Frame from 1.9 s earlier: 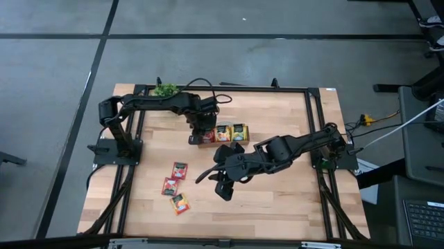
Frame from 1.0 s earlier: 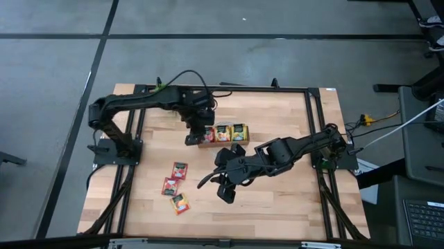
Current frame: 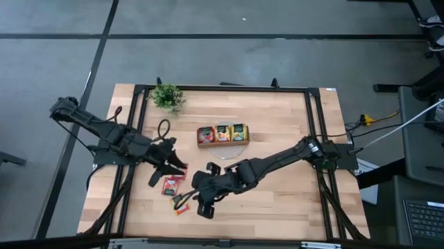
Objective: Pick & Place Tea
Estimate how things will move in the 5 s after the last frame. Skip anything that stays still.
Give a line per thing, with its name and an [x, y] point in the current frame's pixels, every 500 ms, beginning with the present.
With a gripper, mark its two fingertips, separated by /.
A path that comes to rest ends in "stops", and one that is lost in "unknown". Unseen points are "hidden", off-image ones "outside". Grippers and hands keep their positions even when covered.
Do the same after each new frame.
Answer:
robot's left gripper: [187, 169]/[185, 174] [178, 172]/[177, 176] [165, 172]/[166, 176] [168, 172]/[169, 176] [172, 173]/[173, 178] [170, 174]/[171, 178] [173, 172]/[174, 176] stops
robot's right gripper: [194, 197]/[196, 189] [191, 194]/[193, 187] [190, 192]/[192, 184] [187, 179]/[191, 173] [193, 168]/[197, 162] [197, 167]/[201, 162] [199, 160]/[202, 155] [199, 162]/[203, 157] [185, 165]/[188, 163] stops

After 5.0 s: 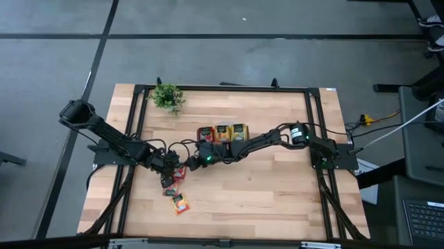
red tea packet: [179, 172] [179, 172] [180, 172] [180, 172] [181, 173] [182, 174] [182, 176] [187, 173] [193, 178] stops
robot's left gripper: [173, 172]/[173, 174] [174, 172]/[175, 174] [175, 172]/[175, 174] [175, 172]/[175, 173] [177, 172]/[177, 174] [178, 170]/[179, 171] [177, 172]/[178, 174] [178, 170]/[178, 171] [181, 163]/[181, 164] [186, 168]/[183, 174] [191, 172]/[187, 181]
robot's right gripper: [185, 164]/[191, 162] [185, 165]/[190, 163] [186, 166]/[191, 164] [185, 166]/[191, 164] [184, 167]/[190, 165] [186, 168]/[189, 167] [187, 169]/[188, 169] [187, 168]/[187, 168] [195, 171]/[195, 171] [196, 176]/[196, 176] [193, 174]/[193, 174]

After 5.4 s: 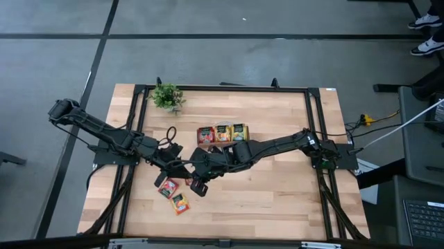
red tea packet: [192, 178] [197, 167] [202, 145] [205, 138] stops
robot's left gripper: [191, 176]/[189, 178] [194, 167]/[194, 167] [199, 139]/[199, 139] [204, 134]/[204, 134] [205, 132]/[205, 132] [204, 130]/[205, 134] [201, 141]/[200, 146] [186, 164]/[184, 168] [165, 193]/[163, 196] [164, 201]/[163, 202] [179, 187]/[179, 187]
robot's right gripper: [193, 174]/[193, 174] [196, 174]/[198, 168] [201, 169]/[204, 162] [202, 172]/[205, 164] [202, 170]/[205, 163] [202, 171]/[205, 164] [201, 179]/[203, 171] [192, 201]/[194, 193] [191, 195]/[192, 187] [181, 200]/[181, 192] [180, 195]/[181, 188]

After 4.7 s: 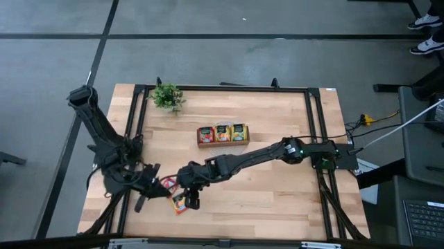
robot's left gripper: [171, 195]/[171, 195] [179, 189]/[179, 189] [159, 194]/[159, 194] [158, 194]/[158, 194] [156, 195]/[156, 195] [156, 194]/[156, 194] [155, 194]/[155, 194] [155, 191]/[155, 193] [155, 187]/[157, 195] [157, 187]/[161, 195] [157, 189]/[161, 196]
robot's right gripper: [181, 197]/[182, 189] [181, 195]/[182, 189] [181, 200]/[183, 194] [175, 196]/[177, 191] [176, 188]/[177, 188] stops

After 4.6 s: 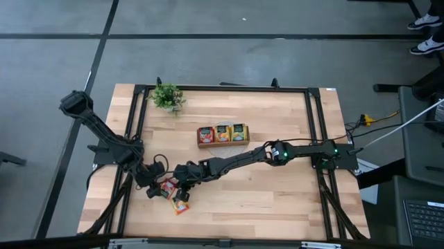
red tea packet: [167, 188] [167, 188] [167, 190] [170, 191] [176, 187] [178, 183] [179, 182] [180, 180] [189, 163] [193, 149] [192, 145]
robot's left gripper: [156, 188]/[161, 195] [158, 189]/[160, 194] [160, 192]/[160, 192] [162, 193]/[162, 193] [167, 191]/[167, 191] [171, 185]/[171, 185] [171, 184]/[171, 184] [171, 183]/[171, 183] [175, 168]/[172, 173] [173, 137]/[169, 144] [185, 140]/[181, 149]
robot's right gripper: [176, 185]/[176, 185] [176, 185]/[176, 185] [176, 185]/[176, 185] [175, 191]/[176, 186] [179, 185]/[180, 179] [183, 182]/[185, 177] [184, 182]/[185, 177] [184, 180]/[185, 179] [198, 167]/[198, 167] [207, 148]/[207, 148] [202, 147]/[202, 147]

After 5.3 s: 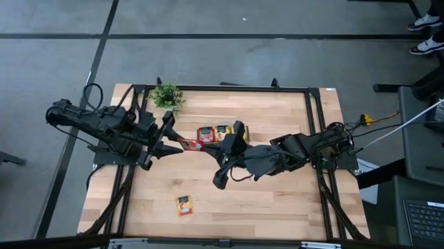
red tea packet: [191, 145] [194, 144] [201, 133] [208, 122] [206, 126] [204, 130] [205, 132] [205, 134] [205, 134] hidden [205, 134]
robot's left gripper: [188, 142]/[184, 151] [188, 145]/[188, 145] [193, 132]/[193, 132] [202, 120]/[202, 120] [202, 123]/[202, 123] [199, 126]/[199, 126] [201, 127]/[201, 127] [203, 128]/[202, 130] [207, 136]/[207, 139] [210, 153]/[209, 156] [206, 185]/[204, 189]
robot's right gripper: [202, 147]/[202, 146] [200, 149]/[203, 142] [220, 144]/[225, 131] [223, 145]/[228, 133] [223, 151]/[228, 139] [224, 151]/[229, 140] [225, 152]/[230, 140] [225, 152]/[230, 140] [227, 152]/[232, 141] [224, 163]/[228, 152] [221, 178]/[225, 167]

